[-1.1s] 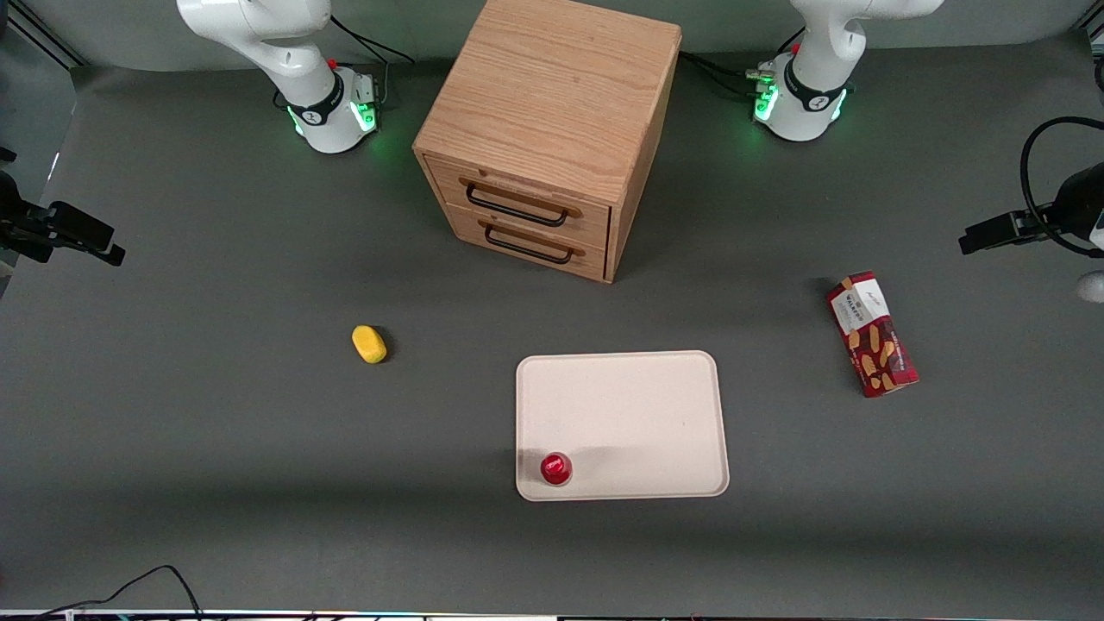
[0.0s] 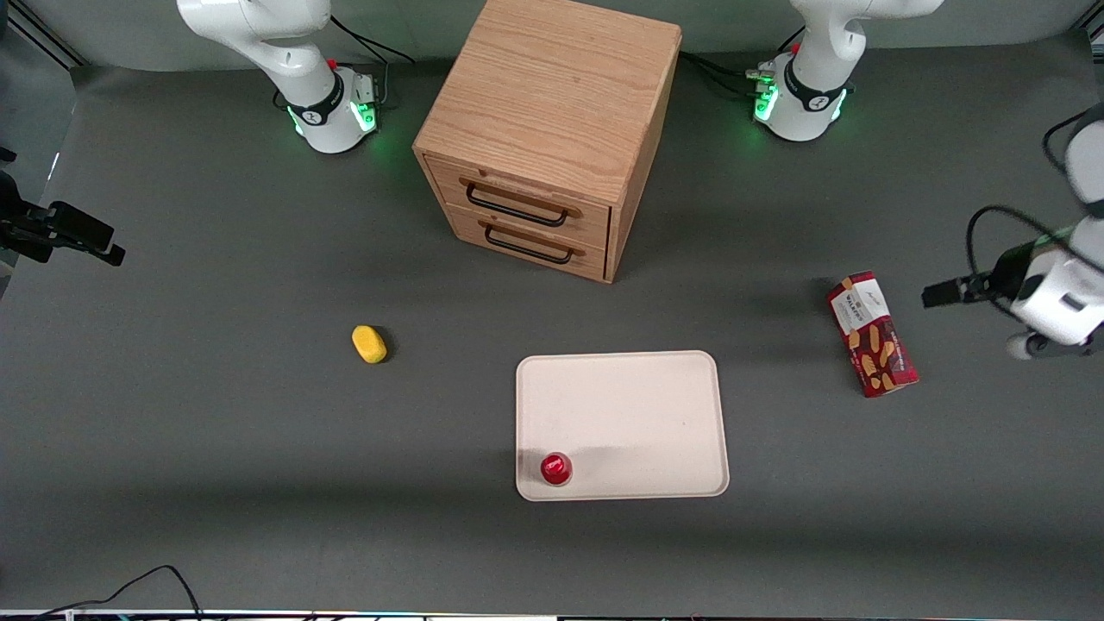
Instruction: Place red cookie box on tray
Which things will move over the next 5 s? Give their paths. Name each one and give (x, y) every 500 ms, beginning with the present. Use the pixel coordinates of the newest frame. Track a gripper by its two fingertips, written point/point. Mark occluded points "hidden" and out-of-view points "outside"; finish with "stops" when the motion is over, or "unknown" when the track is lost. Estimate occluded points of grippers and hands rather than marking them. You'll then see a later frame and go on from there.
red cookie box: (873, 335) (873, 335) (871, 335) (868, 325) (937, 246) (948, 215) (818, 278) (732, 342) (687, 393) (676, 410) (676, 412)
gripper: (928, 300)/(989, 291) (878, 342)/(924, 332) (866, 351)/(893, 344) (872, 341)/(878, 339) (930, 269)/(936, 268) (980, 223)/(987, 223) (830, 296)/(837, 294) (705, 369)/(710, 366) (693, 413)/(697, 411) (687, 426)/(692, 424) (674, 432)/(703, 420)

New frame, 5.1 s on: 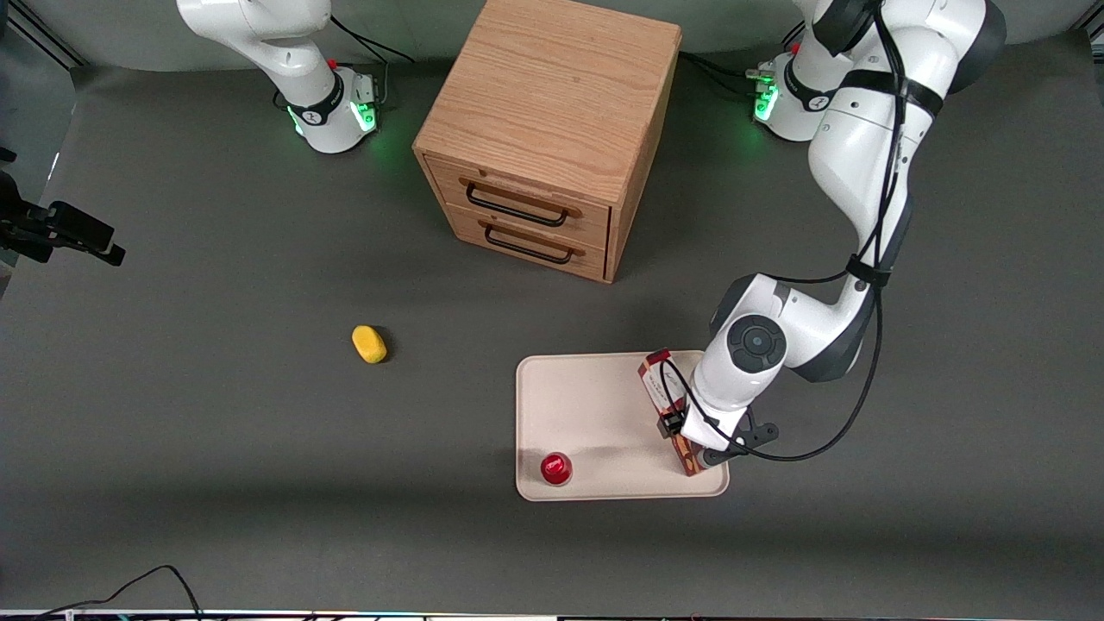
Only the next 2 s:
gripper: (673, 432)/(706, 419) (677, 404)/(725, 380) (743, 350)/(802, 329) (857, 288)/(919, 276) (924, 254)/(987, 247)

